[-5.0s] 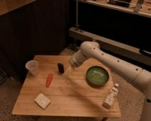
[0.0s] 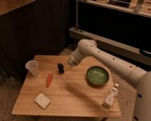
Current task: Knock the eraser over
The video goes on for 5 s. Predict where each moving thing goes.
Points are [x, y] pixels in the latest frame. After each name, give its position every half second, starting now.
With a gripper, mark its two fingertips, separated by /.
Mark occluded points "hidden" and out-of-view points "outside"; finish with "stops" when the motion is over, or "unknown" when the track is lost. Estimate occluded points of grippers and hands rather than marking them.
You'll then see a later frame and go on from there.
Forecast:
robot's right gripper: [65, 70]/[65, 71] [67, 66]/[66, 67] [67, 58]/[67, 59] [65, 55]/[65, 56] [65, 57]/[65, 57] [64, 62]/[63, 62] [63, 62]/[62, 63] [61, 64]/[61, 64] [61, 62]/[61, 63] [61, 59]/[60, 65] [61, 58]/[59, 66]

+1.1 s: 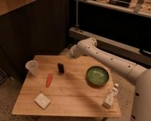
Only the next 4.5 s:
black eraser: [61, 68] [61, 68] [61, 68] [61, 68] [61, 68] [61, 68] [61, 68] [61, 68] [60, 70] [58, 77]
robot's right gripper: [67, 58]/[66, 58] [65, 55]/[65, 56] [65, 57]/[64, 58] [64, 62]/[64, 63] [63, 62]/[62, 63] [61, 63]/[61, 64] [61, 62]/[61, 63] [61, 59]/[59, 66] [61, 59]/[59, 66] [60, 59]/[59, 65]

